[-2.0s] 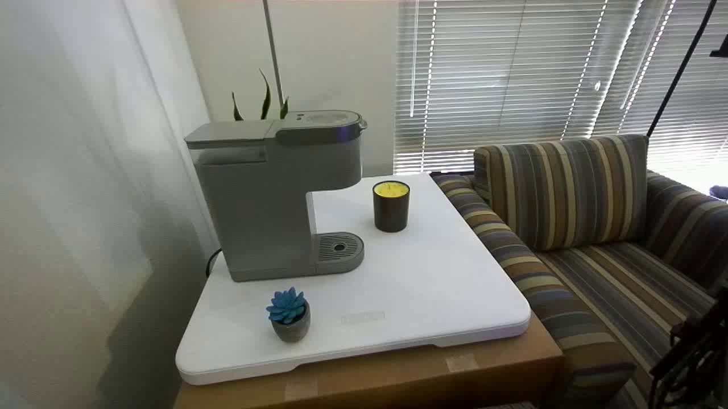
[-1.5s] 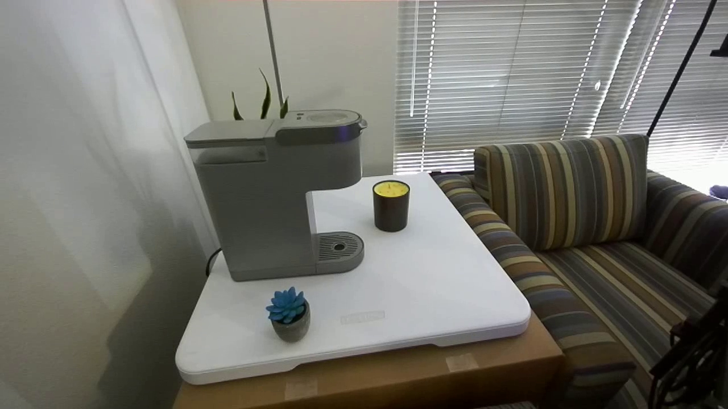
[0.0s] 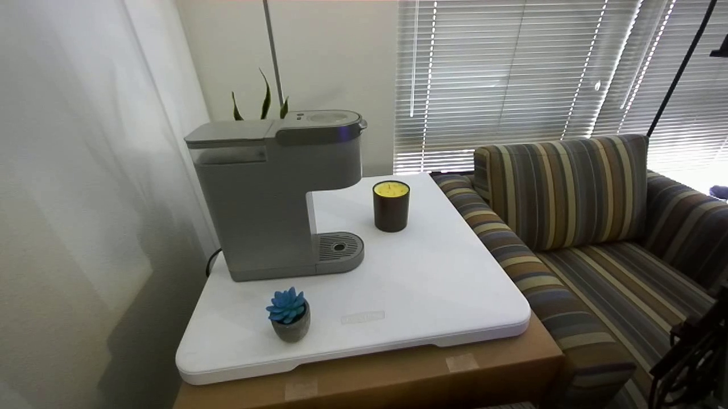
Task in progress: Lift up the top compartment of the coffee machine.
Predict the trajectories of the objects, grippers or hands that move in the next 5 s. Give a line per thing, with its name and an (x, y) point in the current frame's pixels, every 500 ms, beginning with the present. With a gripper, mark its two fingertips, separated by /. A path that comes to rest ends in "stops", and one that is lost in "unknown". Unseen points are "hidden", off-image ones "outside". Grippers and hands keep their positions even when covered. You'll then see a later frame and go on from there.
gripper: outside outside outside outside outside outside outside outside outside (612, 3)/outside (590, 38)/(545, 1)

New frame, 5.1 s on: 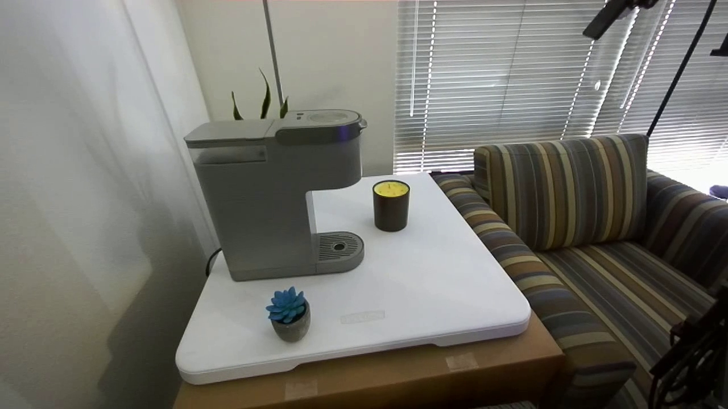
gripper: (585, 33)/outside (541, 84)/(490, 55) (534, 97)/(482, 70) (508, 106)/(459, 78) (467, 116)/(421, 90) (461, 121)/(416, 95) (442, 134)/(403, 109) (415, 141)/(397, 129) (378, 137)/(378, 137) (368, 141)/(368, 140) (362, 123)/(362, 122)

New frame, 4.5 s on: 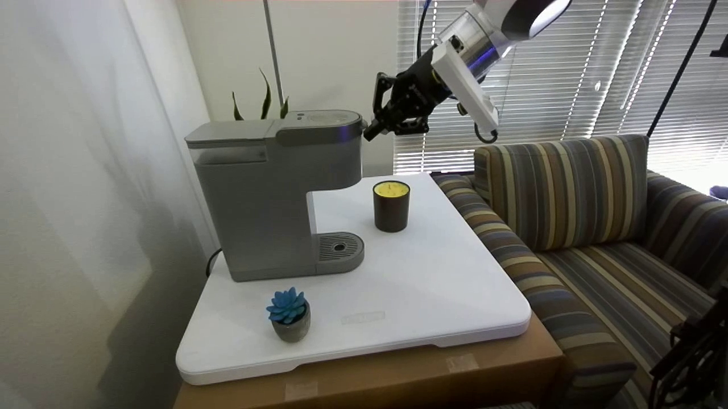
grey coffee machine lid: (318, 127) (318, 123) (318, 119) (317, 115) (315, 111) (314, 110) (315, 113) stops
gripper: (368, 140)/(367, 139) (362, 121)/(361, 120) (357, 103)/(357, 103) (355, 102)/(355, 102) (350, 82)/(350, 82) (346, 73)/(346, 73) (353, 69)/(353, 69) (370, 73)/(370, 73) (361, 118)/(361, 118) (359, 128)/(359, 128) (357, 120)/(356, 120)

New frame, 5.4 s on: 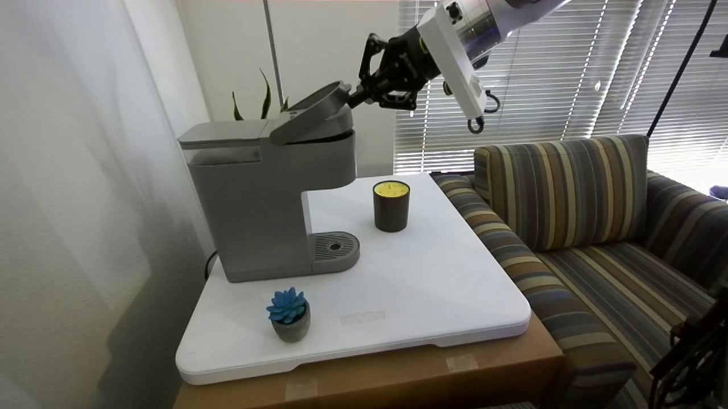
grey coffee machine lid: (314, 116) (313, 113) (309, 108) (303, 102) (299, 98) (296, 97) (295, 96) (292, 95) stops
gripper: (351, 108)/(351, 108) (348, 102)/(348, 102) (337, 89)/(337, 89) (322, 76)/(321, 75) (308, 69)/(308, 69) (306, 67)/(305, 67) (305, 66)/(304, 66) (298, 63)/(298, 62) (289, 59)/(289, 59) stops

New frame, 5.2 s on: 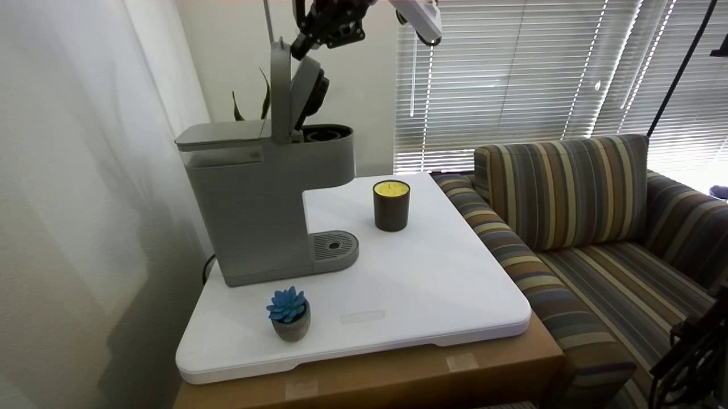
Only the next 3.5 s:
gripper: (294, 57)/(293, 57) (305, 58)/(304, 58) (323, 40)/(322, 40) (347, 11)/(346, 10) (355, 11)/(349, 5) (371, 16)/outside (380, 17)/outside (380, 18)/outside

